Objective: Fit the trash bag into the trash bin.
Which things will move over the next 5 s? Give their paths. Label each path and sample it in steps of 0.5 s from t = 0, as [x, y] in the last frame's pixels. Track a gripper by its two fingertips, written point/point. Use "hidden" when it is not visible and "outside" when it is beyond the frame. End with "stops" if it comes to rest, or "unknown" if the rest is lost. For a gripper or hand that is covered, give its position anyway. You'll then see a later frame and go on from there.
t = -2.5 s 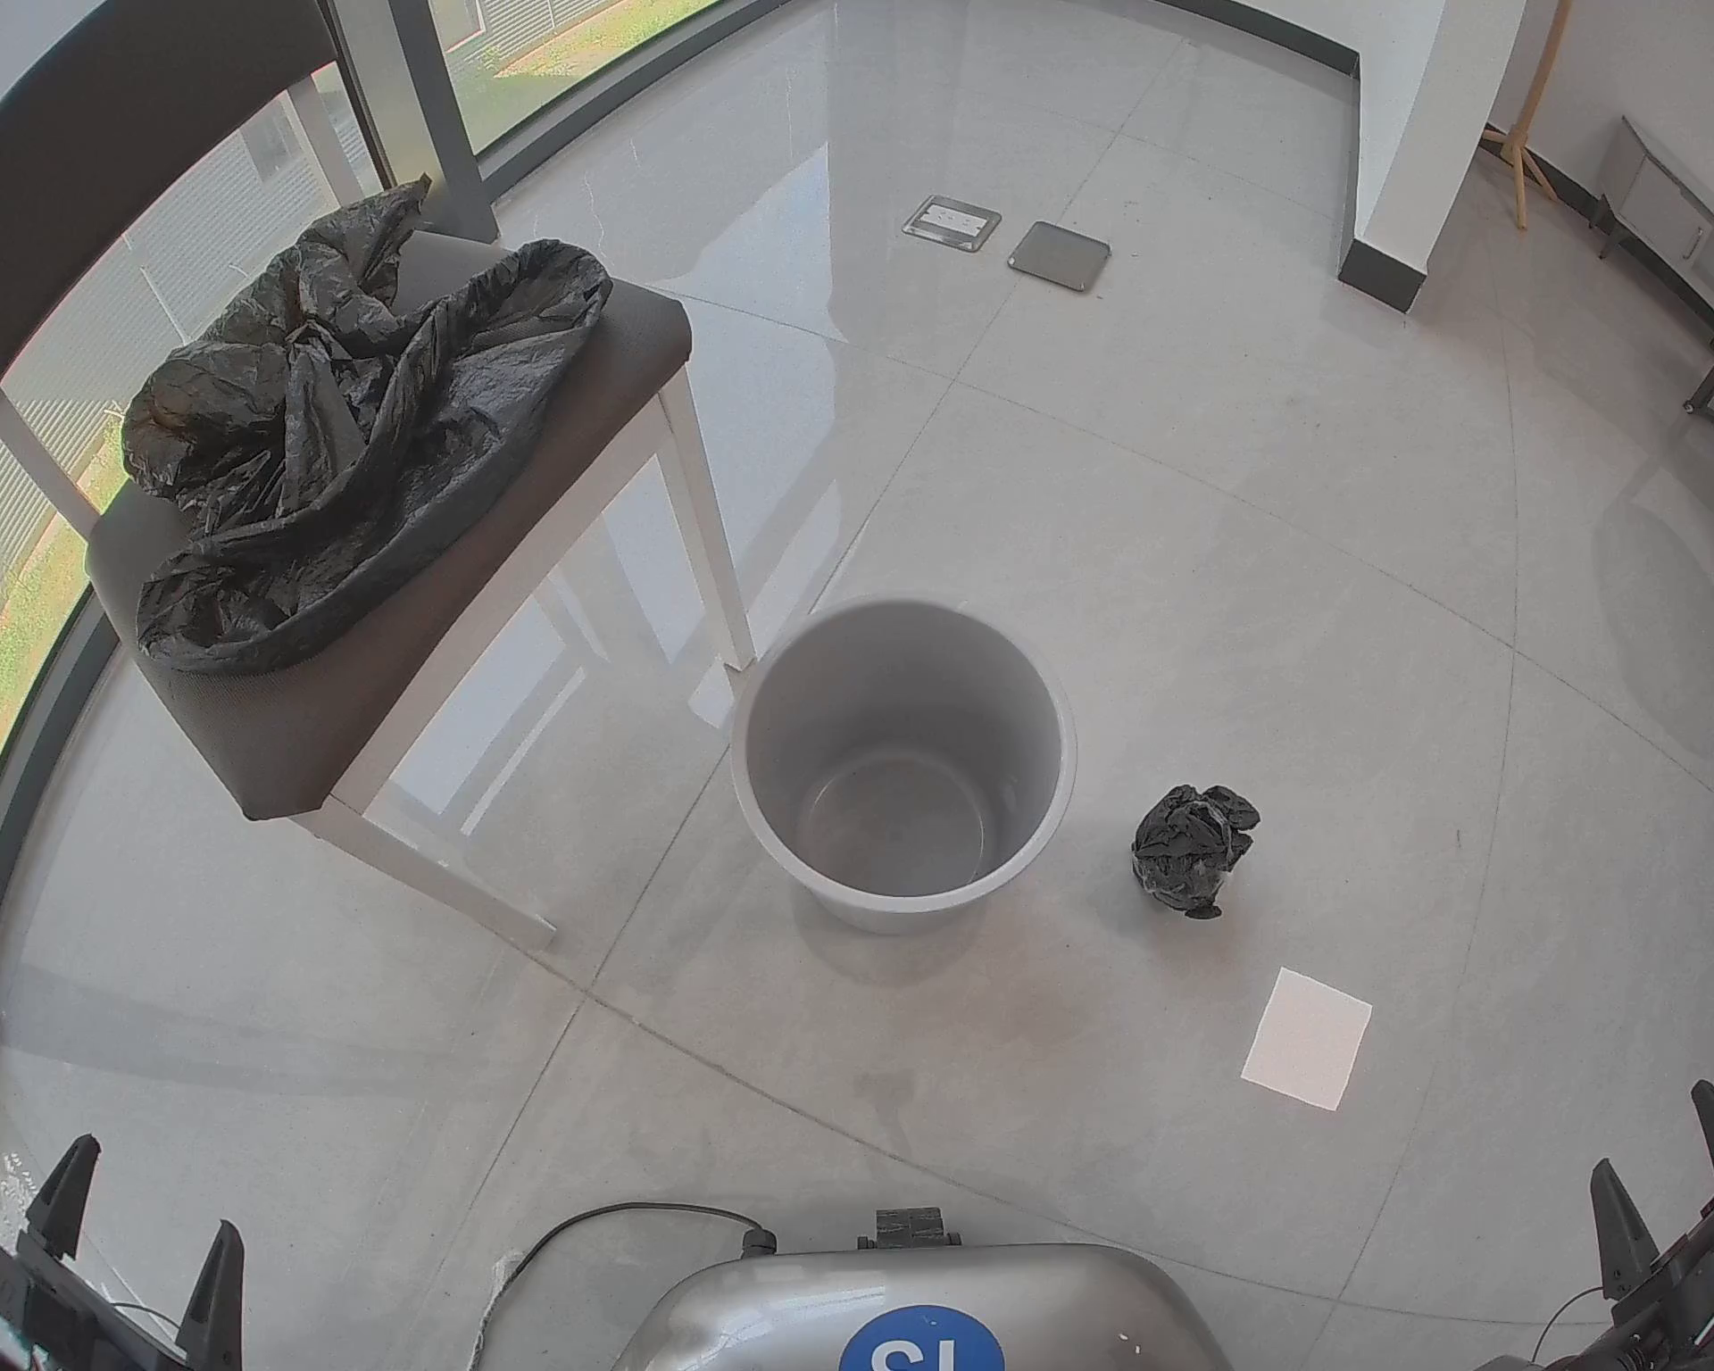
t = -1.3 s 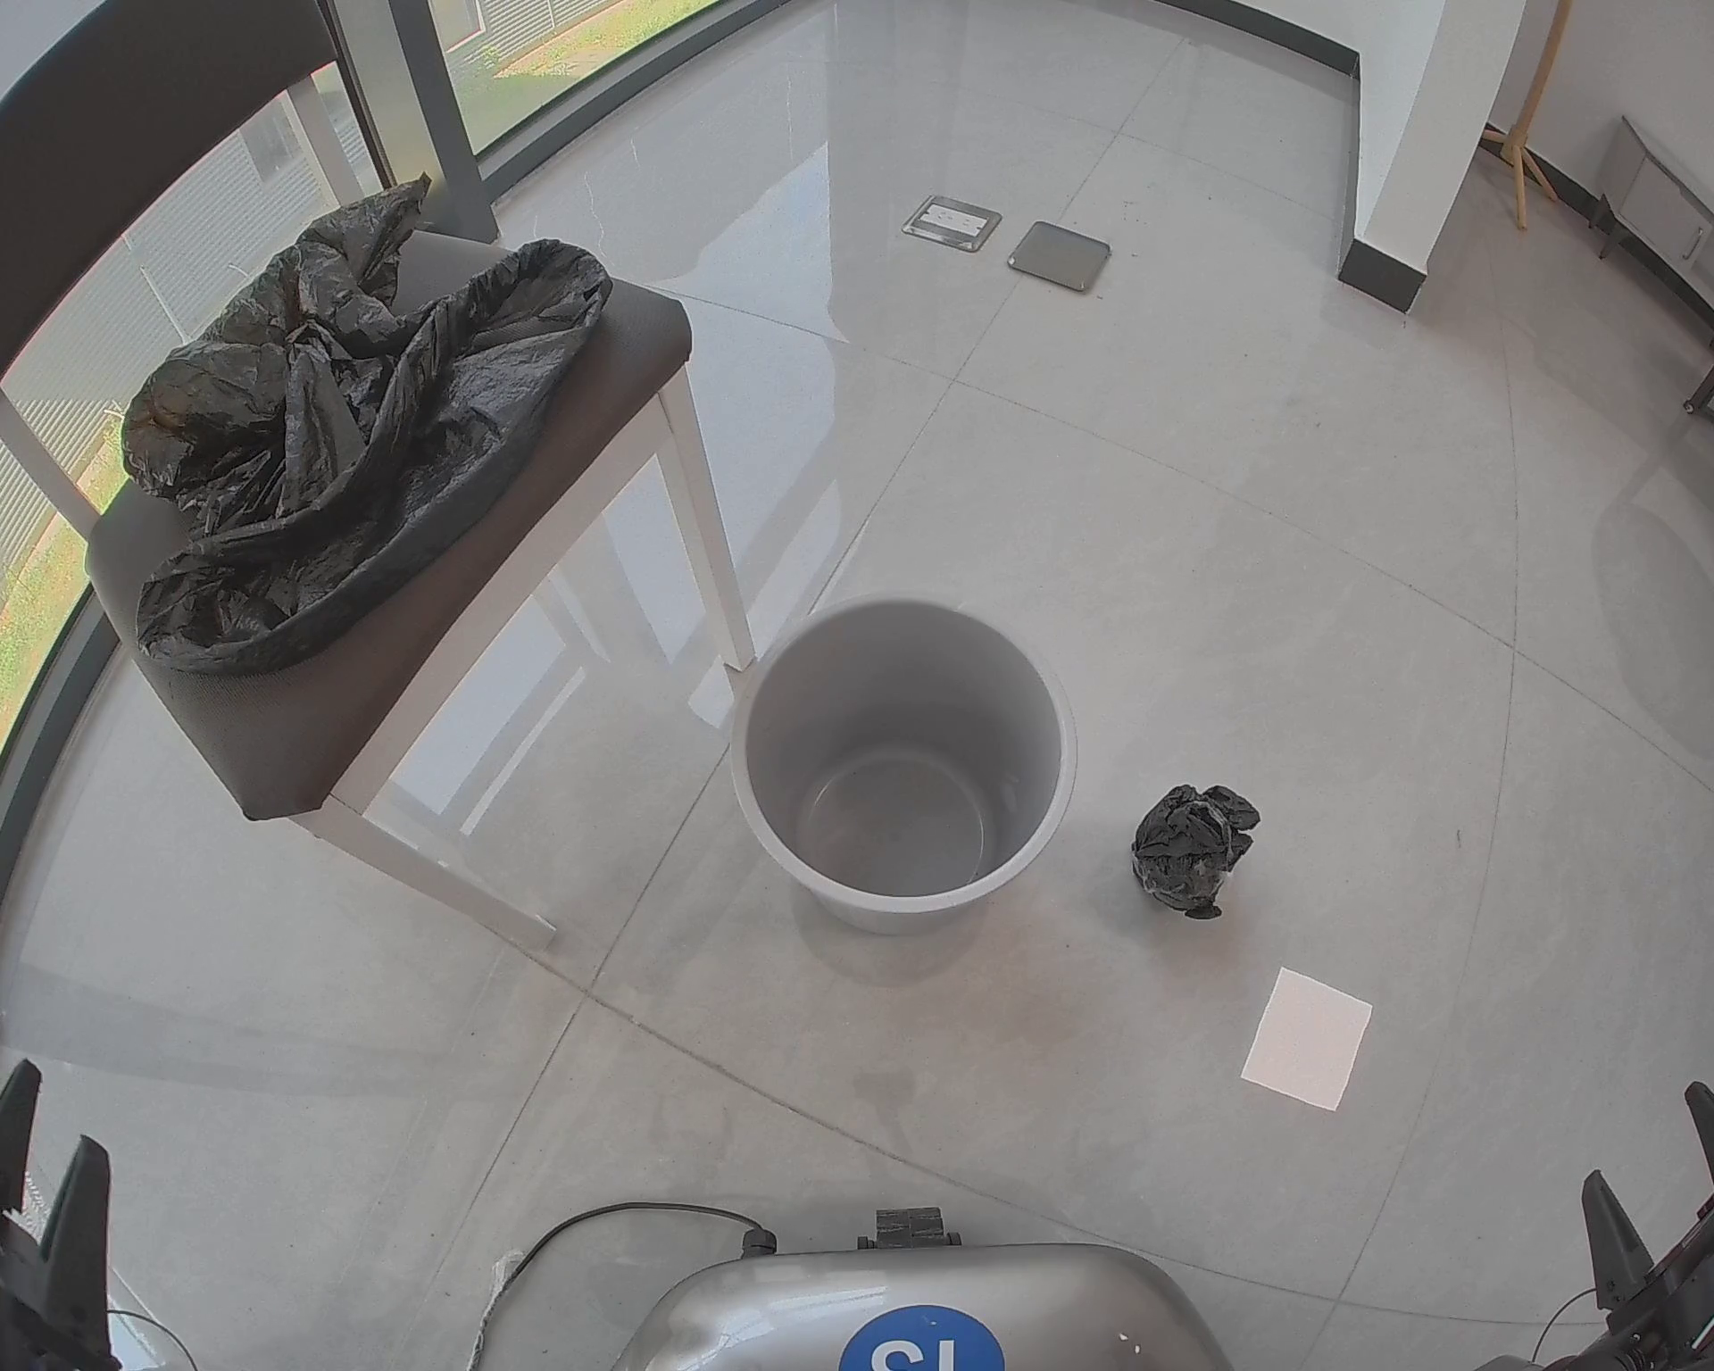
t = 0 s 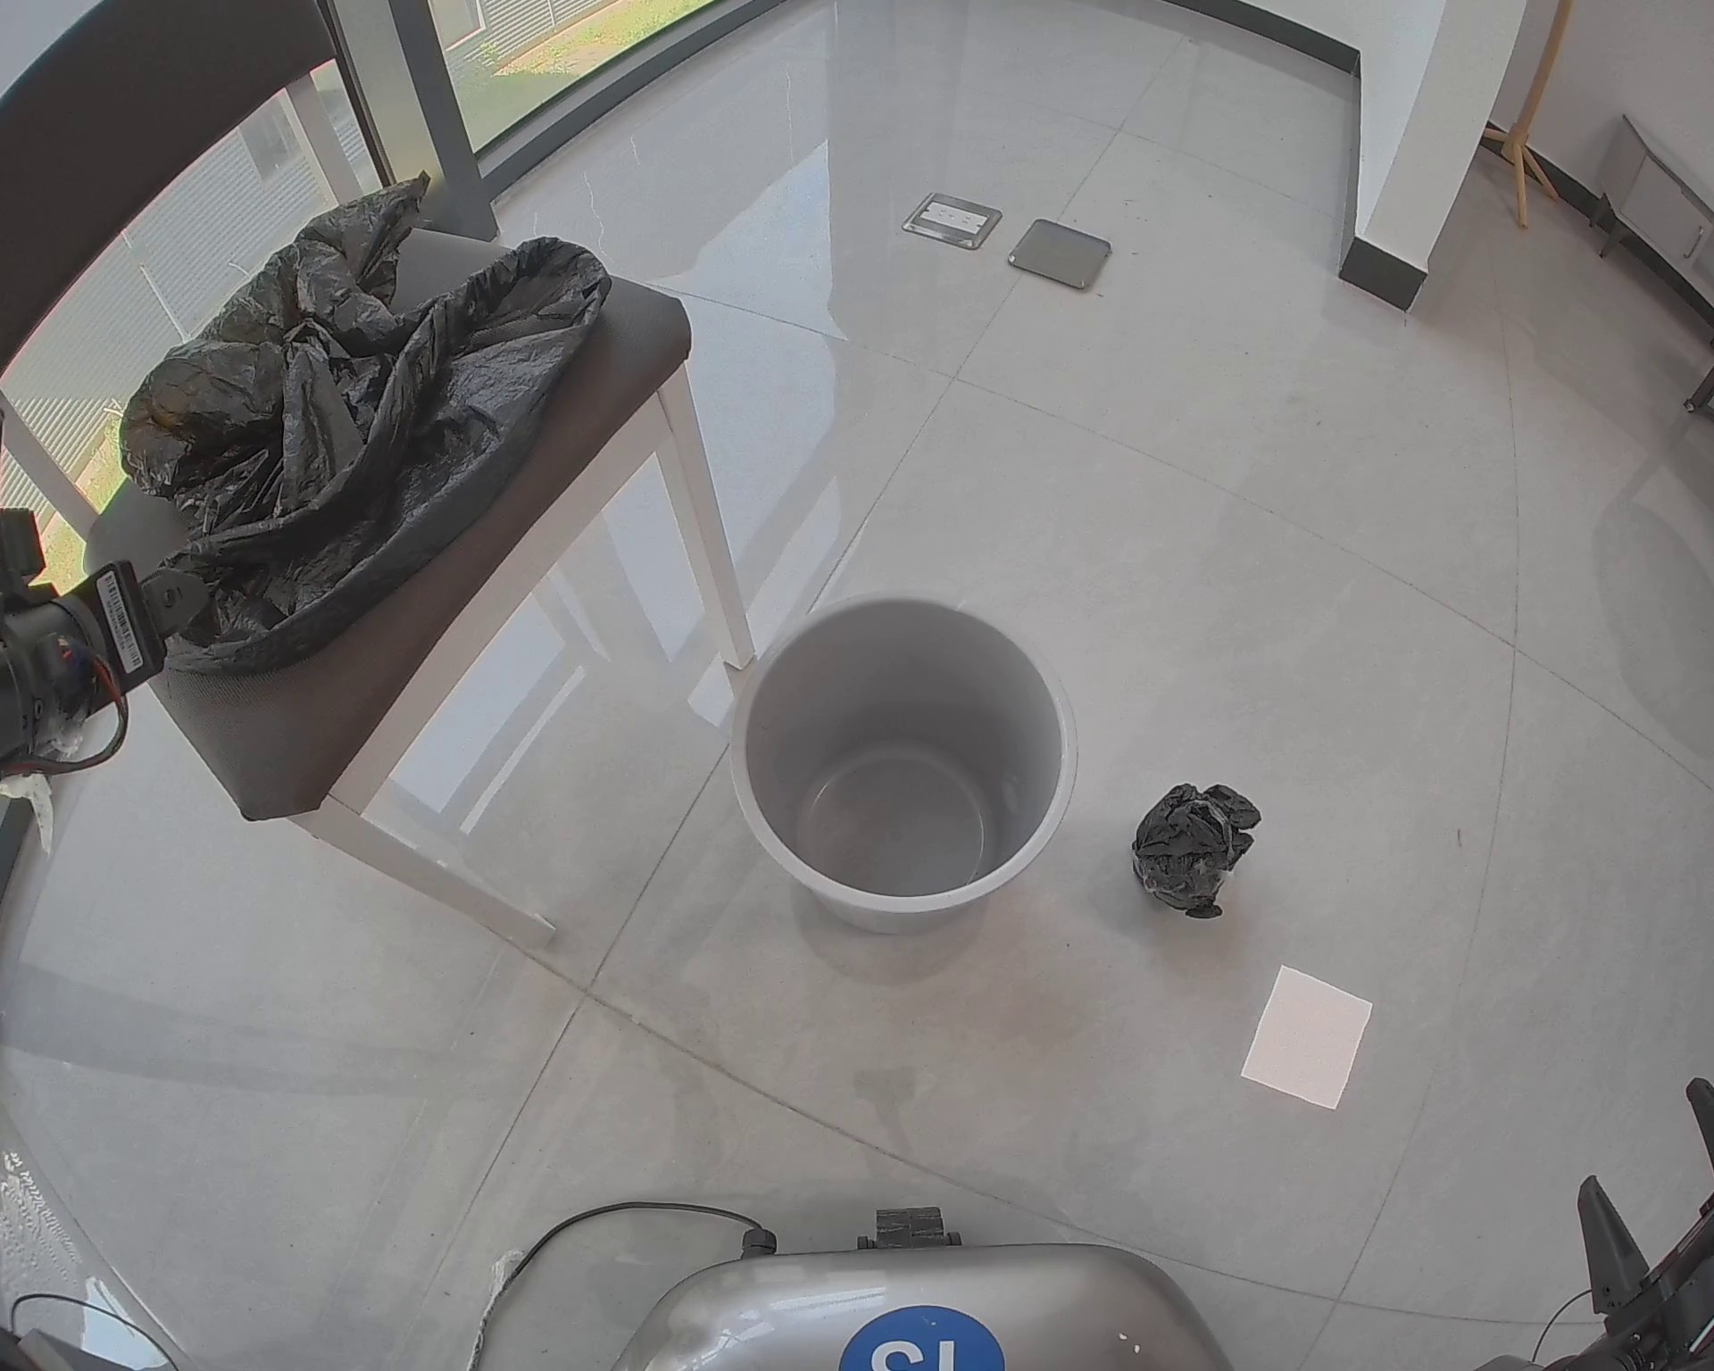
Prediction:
black trash bag: [359, 423] [359, 423] [359, 423] [359, 423] [359, 426] [361, 428] [367, 430] [397, 420] [492, 449] [621, 509] [769, 554]
robot's left gripper: [79, 674]/[200, 599] [112, 686]/[235, 619] [125, 648]/[243, 577] [144, 639]/[260, 569] [176, 619]/[250, 581] [217, 614]/[227, 610] [270, 601]/[281, 598] [286, 585]/[295, 581] [334, 499]/[344, 498] [557, 517]/[571, 518] [660, 337]/[675, 336]
robot's right gripper: [1596, 1174]/[1694, 1086] [1596, 1175]/[1694, 1085] [1595, 1176]/[1693, 1085] [1595, 1176]/[1693, 1085] [1595, 1176]/[1693, 1085] [1595, 1175]/[1693, 1086] [1603, 1165]/[1696, 1088] [1598, 1171]/[1697, 1085] [1632, 1152]/outside [1702, 1037]/outside [1651, 866]/[1707, 818]

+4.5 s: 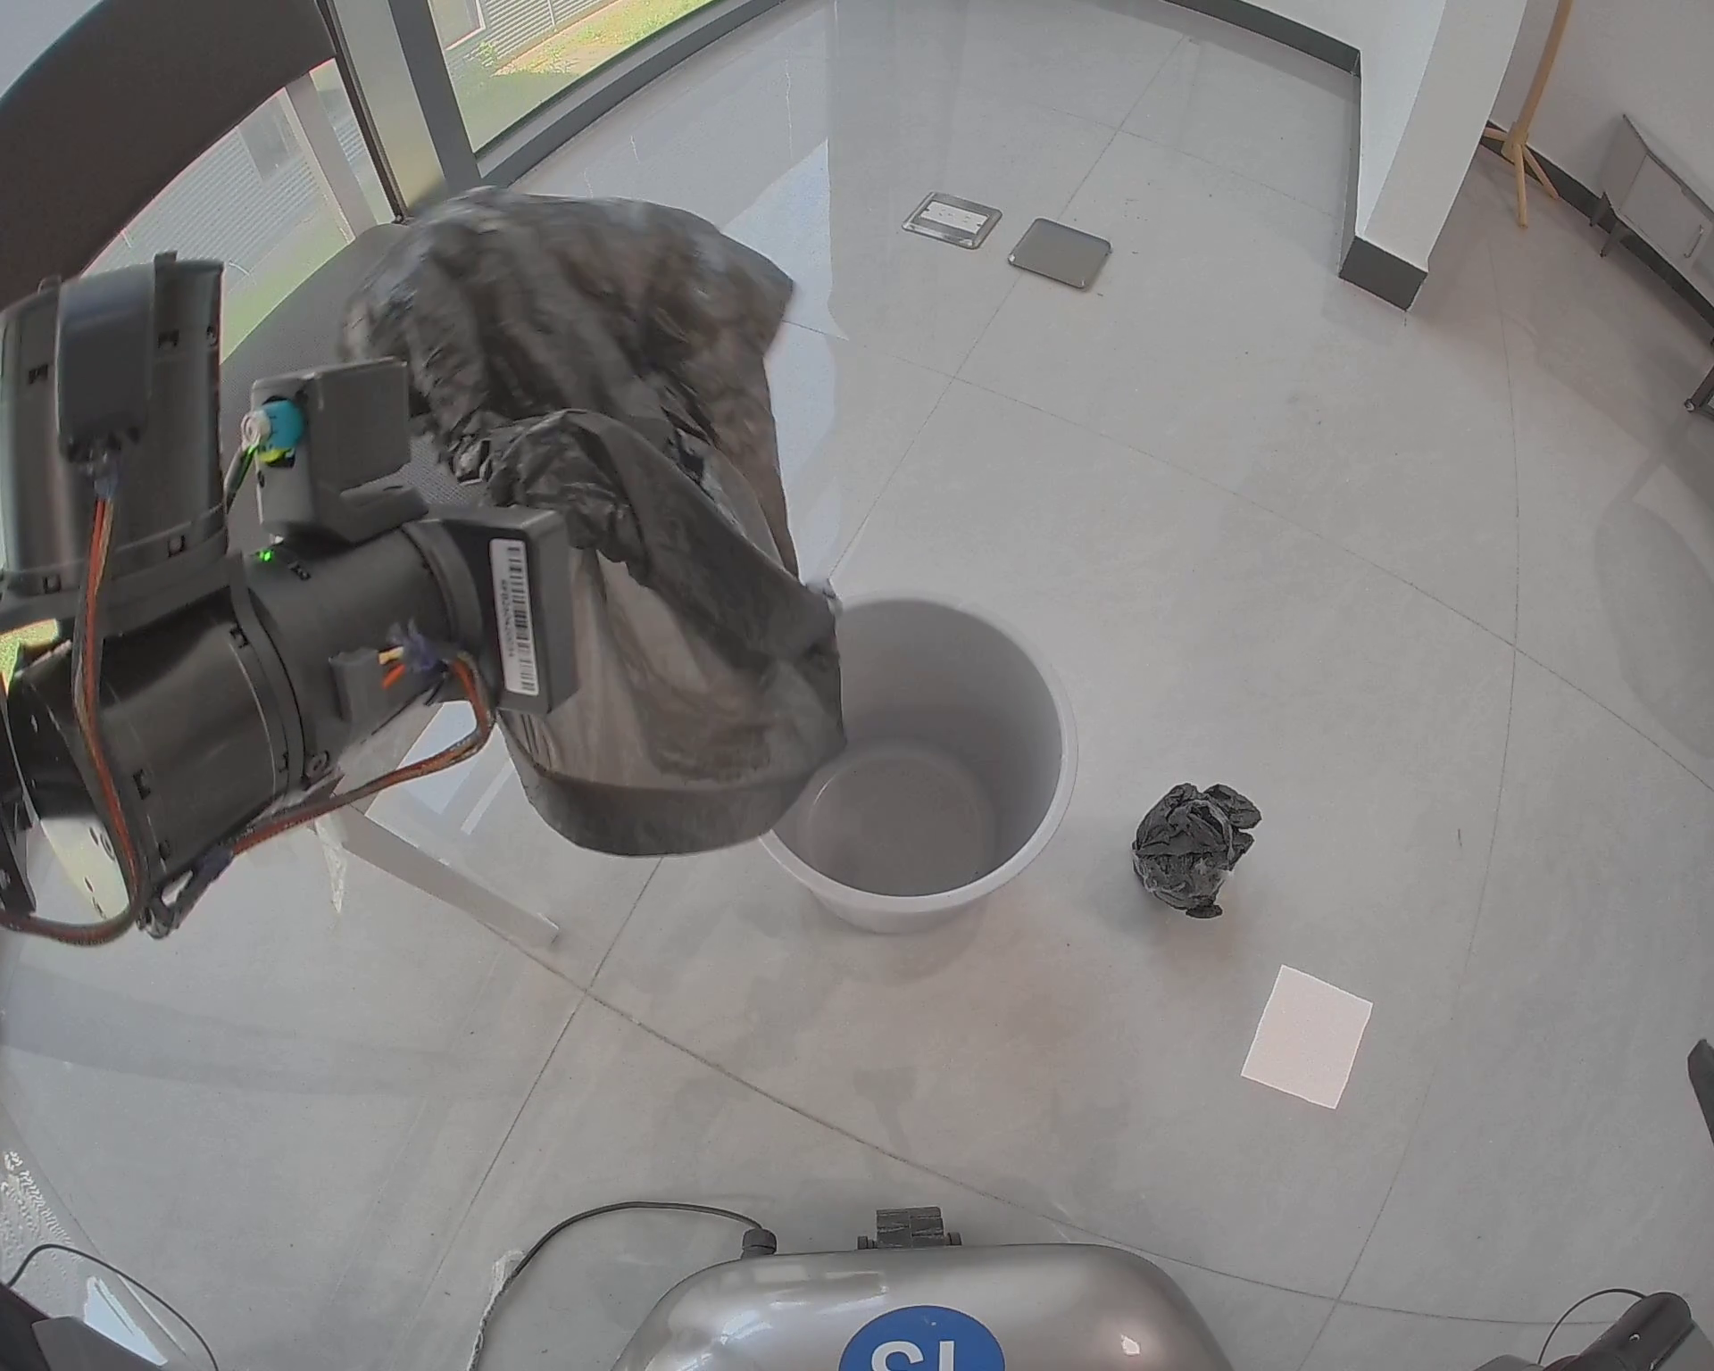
black trash bag: [621, 509] [769, 554] [771, 517] [793, 479] [820, 476] [804, 533] [833, 453] [842, 416] [840, 393] [833, 433] [858, 581]
robot's left gripper: [557, 517]/[571, 518] [660, 337]/[675, 336] [703, 241]/[720, 237] [703, 164]/[720, 158] [793, 161]/[811, 153] [719, 233]/[731, 224] [786, 133]/[798, 121] [816, 51]/[827, 38] [814, 19]/[825, 5] [800, 41]/[810, 28] [715, 250]/[727, 241]
robot's right gripper: [1702, 1037]/outside [1651, 866]/[1707, 818] [1506, 772]/[1573, 735] [1298, 732]/[1375, 689] [1171, 731]/[1252, 695] [1112, 716]/[1184, 689] [1032, 747]/[1106, 722] [976, 740]/[1054, 716] [933, 760]/[990, 740] [948, 785]/[952, 783] [1097, 777]/[1100, 774]

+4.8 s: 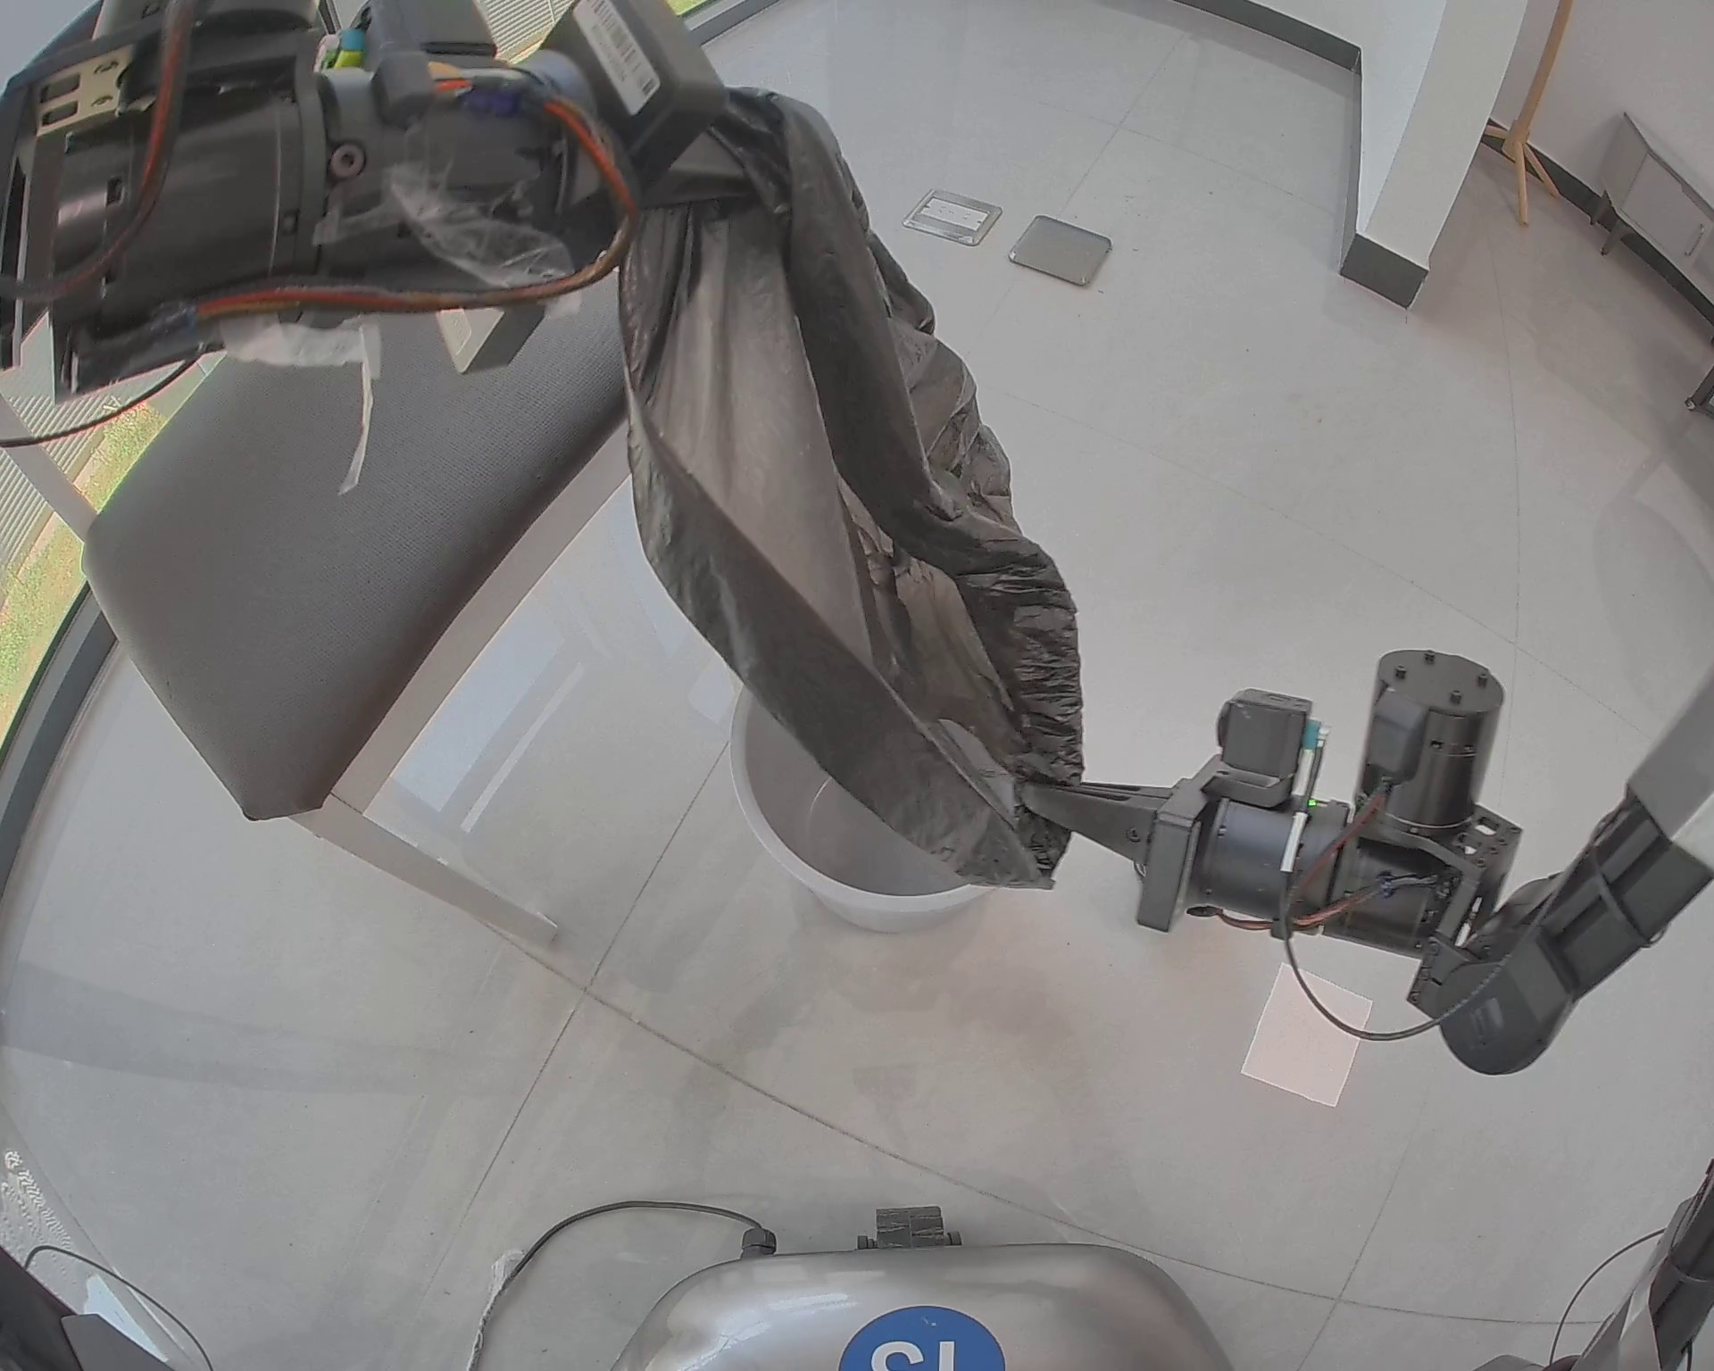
black trash bag: [849, 509] [870, 688] [924, 752] [977, 817] [1063, 852] [1036, 825] [1002, 776] [972, 745] [956, 785] [952, 784] [965, 750]
robot's left gripper: [758, 187]/[769, 177] [618, 454]/[631, 449] [569, 498]/[581, 494] [840, 571]/[854, 569] [918, 676]/[929, 673] [838, 659]/[848, 656] [795, 645]/[804, 642] [762, 619]/[771, 617] [779, 707]/[788, 706] [772, 687]/[780, 686] [778, 681]/[786, 679]
robot's right gripper: [1031, 795]/[1035, 793] [1159, 831]/[1162, 827] [1080, 942]/[1084, 937] [1167, 1003]/[1170, 1000] [1256, 987]/[1259, 983] [1247, 954]/[1250, 951] [1196, 850]/[1200, 848] [1155, 792]/[1159, 790] [1130, 841]/[1134, 840] [1110, 868]/[1114, 866] [1164, 774]/[1167, 772]

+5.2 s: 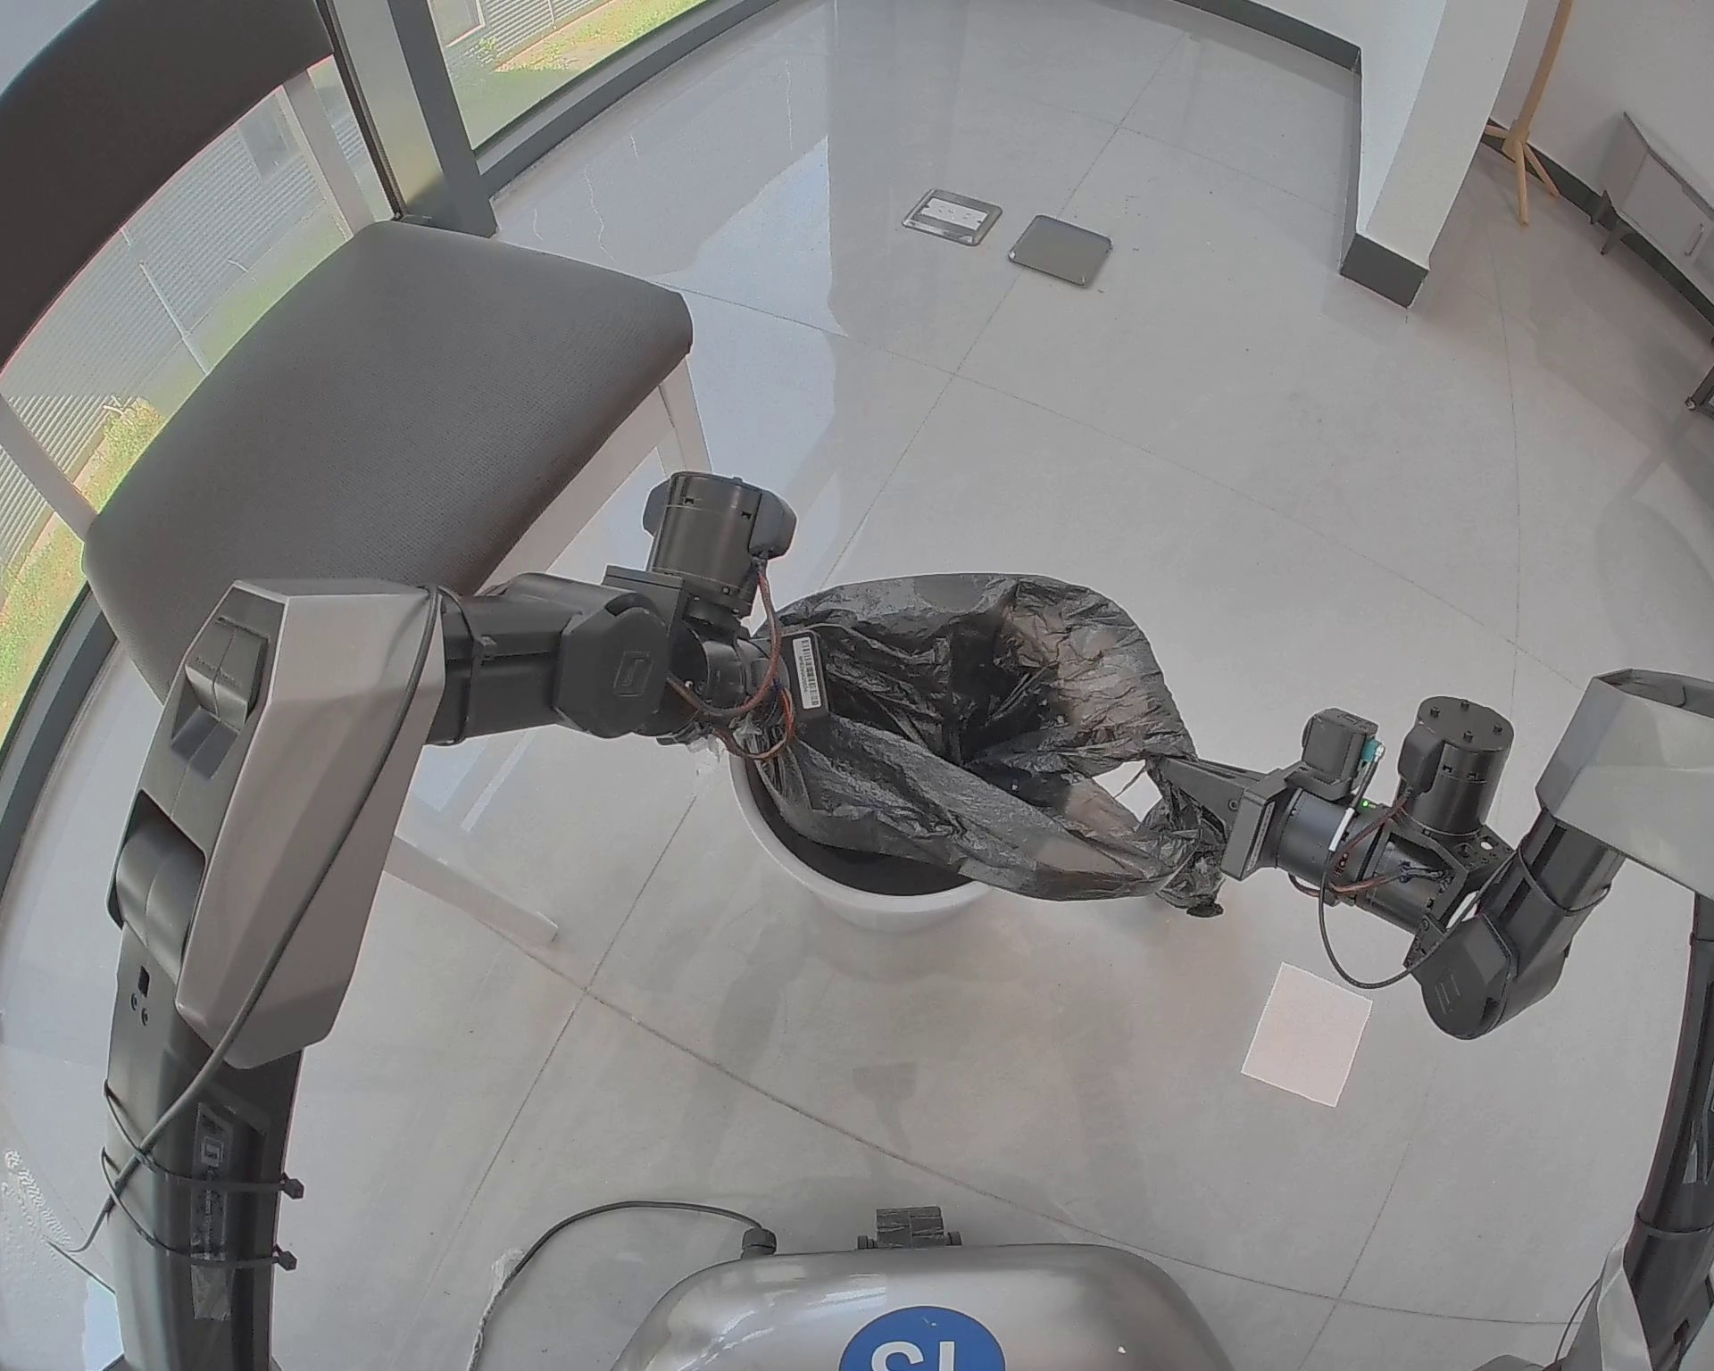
black trash bag: [969, 736] [931, 731] [898, 718] [881, 717] [889, 728] stops
robot's left gripper: [776, 693]/[784, 692] [754, 653]/[762, 651] [718, 618]/[726, 616] [673, 617]/[680, 615] [610, 643]/[736, 605] [625, 603]/[767, 577] [591, 566]/[749, 559] [591, 486]/[760, 479] [526, 430]/[697, 420] [458, 394]/[624, 374] [459, 391]/[624, 371]
robot's right gripper: [1166, 764]/[1170, 763] [1130, 787]/[1202, 756] [1135, 809]/[1212, 770] [1122, 817]/[1199, 773] [1117, 816]/[1194, 772] [1073, 846]/[1157, 753] [1007, 857]/[1081, 729] [1001, 736]/[1078, 618] [913, 723]/[987, 610] [878, 768]/[948, 659] [867, 806]/[927, 710]

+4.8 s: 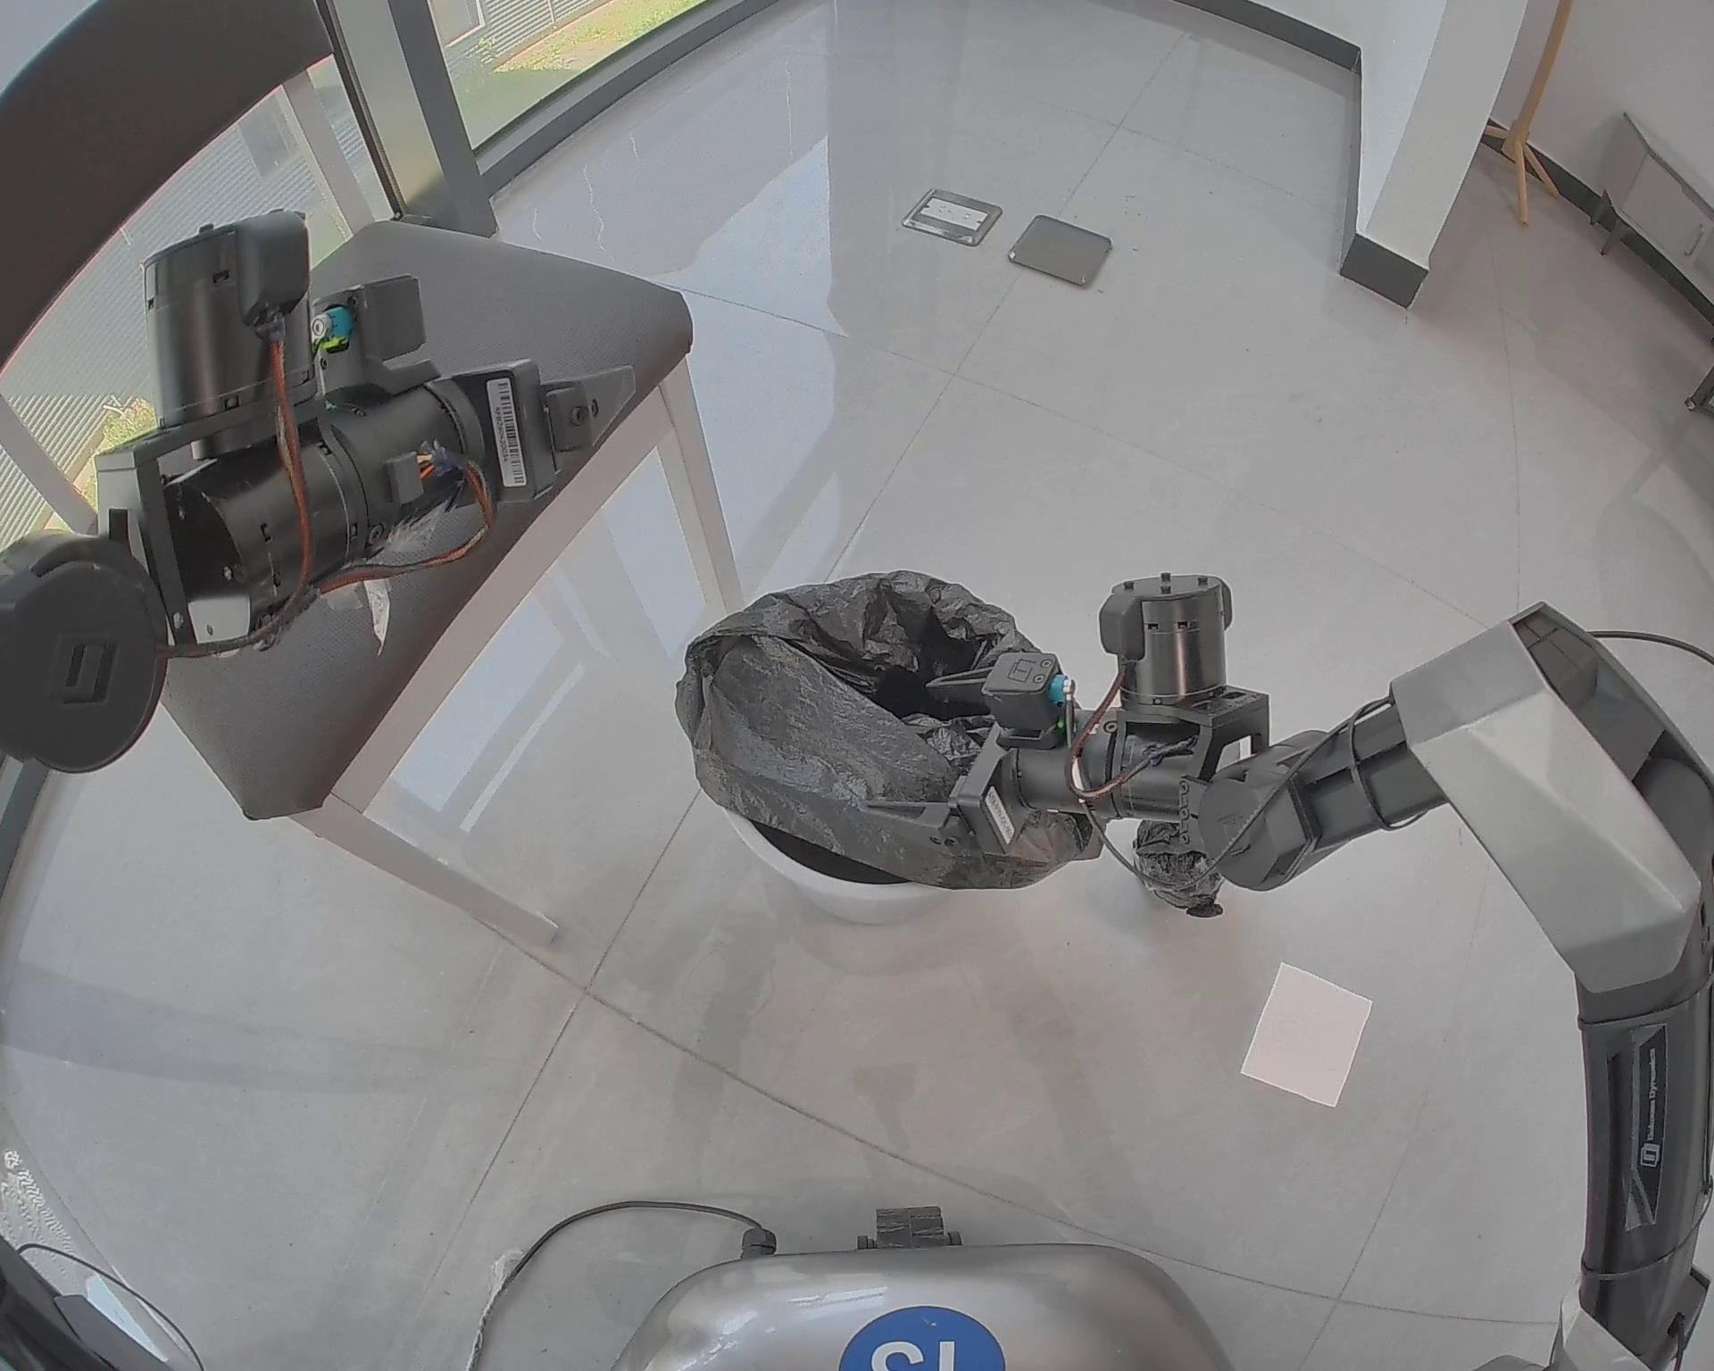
black trash bag: [892, 731] [886, 731] [878, 734] [876, 744] [874, 754] stops
robot's left gripper: [459, 400]/[625, 381] [464, 388]/[629, 369] [471, 381]/[636, 361] [475, 377]/[639, 356] [476, 374]/[641, 351] [482, 382]/[646, 361] [522, 399]/[691, 394] [545, 440]/[718, 443] [604, 414]/[784, 416] [627, 434]/[807, 441] [634, 451]/[814, 461]
robot's right gripper: [865, 804]/[932, 696] [895, 760]/[898, 755] [863, 778]/[866, 772] [807, 884]/[810, 878] [777, 929]/[795, 883] [883, 878]/[949, 744] [1165, 833]/[1238, 731] [1193, 824]/[1263, 741] [1181, 853]/[1245, 784] [1175, 862]/[1238, 797] [1178, 846]/[1196, 828]

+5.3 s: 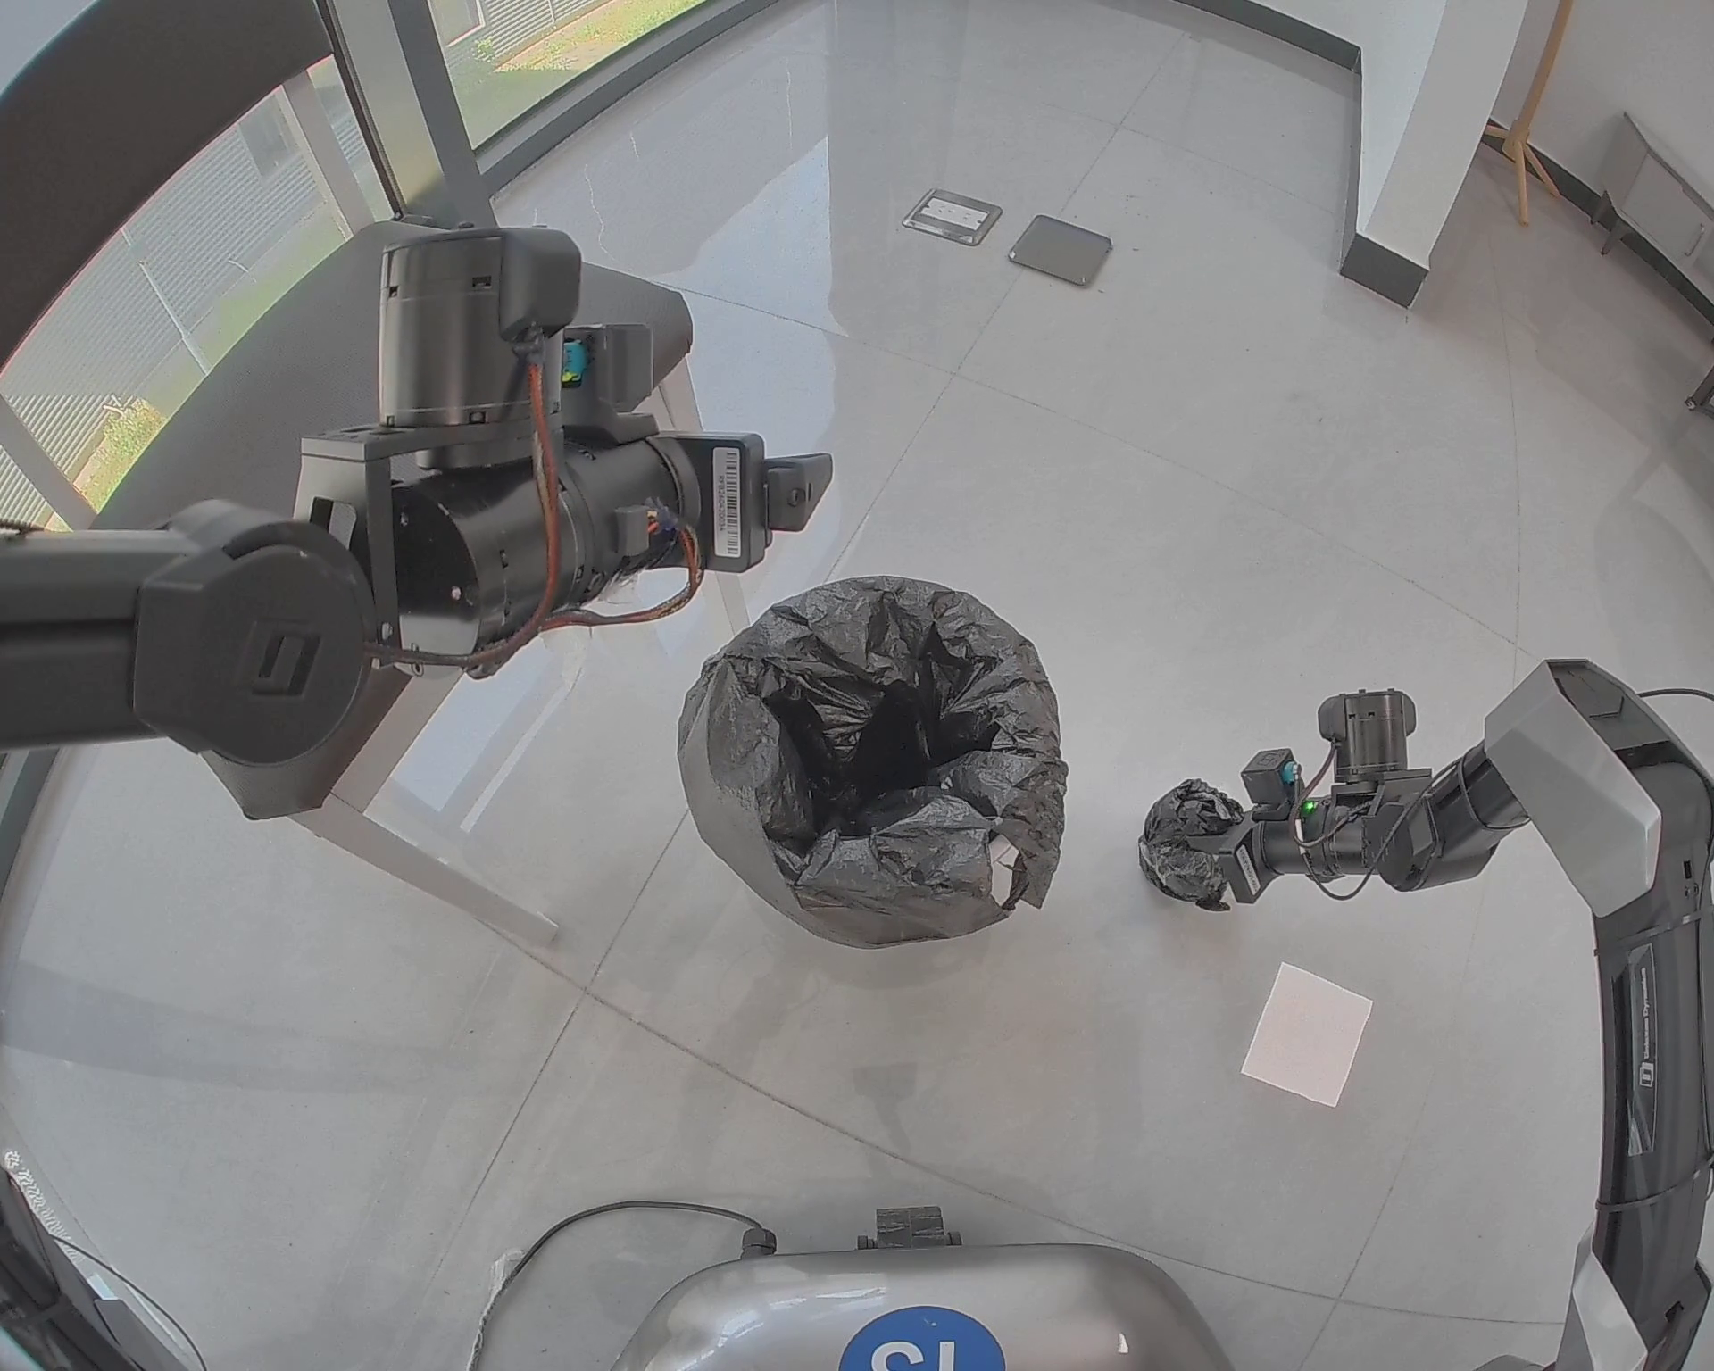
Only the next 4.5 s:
crumpled black plastic ball: [1200, 843] [1253, 691] [1085, 495] [1004, 600] [924, 705] [888, 748] [883, 749] [875, 757] [858, 791] [835, 811]
robot's left gripper: [643, 458]/[823, 469] [638, 504]/[813, 523] [593, 544]/[762, 574] [554, 516]/[725, 541] [529, 503]/[699, 523] [524, 502]/[694, 522] [517, 506]/[688, 525] [493, 506]/[664, 525] [508, 509]/[679, 530] [562, 622]/[732, 674]
robot's right gripper: [1190, 839]/[1194, 835] [1250, 680]/[1254, 676] [1079, 488]/[1085, 481] [930, 594]/[935, 585] [882, 724]/[885, 716] [885, 724]/[889, 717] [869, 760]/[873, 753] [844, 788]/[899, 689] [907, 735]/[978, 616] [1188, 687]/[1278, 577]

